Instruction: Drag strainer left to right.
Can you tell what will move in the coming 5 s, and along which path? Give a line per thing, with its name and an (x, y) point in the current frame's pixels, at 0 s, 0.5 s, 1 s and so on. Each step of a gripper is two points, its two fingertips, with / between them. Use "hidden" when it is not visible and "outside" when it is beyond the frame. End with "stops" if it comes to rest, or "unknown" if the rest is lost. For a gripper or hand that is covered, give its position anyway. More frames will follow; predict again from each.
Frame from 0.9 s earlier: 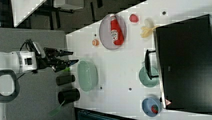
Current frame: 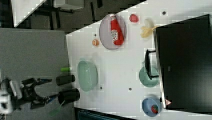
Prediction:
green oval strainer: (87, 76) (87, 76) (87, 76) (87, 76) (89, 75) (91, 75) (94, 75) (99, 76) (105, 76) (111, 74) (118, 73)
black robot gripper: (52, 80)/(60, 95) (64, 77)/(70, 90) (76, 73)/(79, 86) (89, 70)/(89, 81) (91, 67)/(92, 80) (93, 67)/(94, 80) (97, 67)/(98, 81) (103, 68)/(103, 82) (109, 68)/(109, 82) (117, 65)/(116, 80) (124, 63)/(124, 79)

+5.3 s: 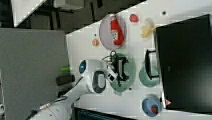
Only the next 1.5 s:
black robot gripper: (128, 62)/(128, 78) (119, 61)/(121, 77) (111, 60)/(114, 76) (103, 60)/(108, 76)

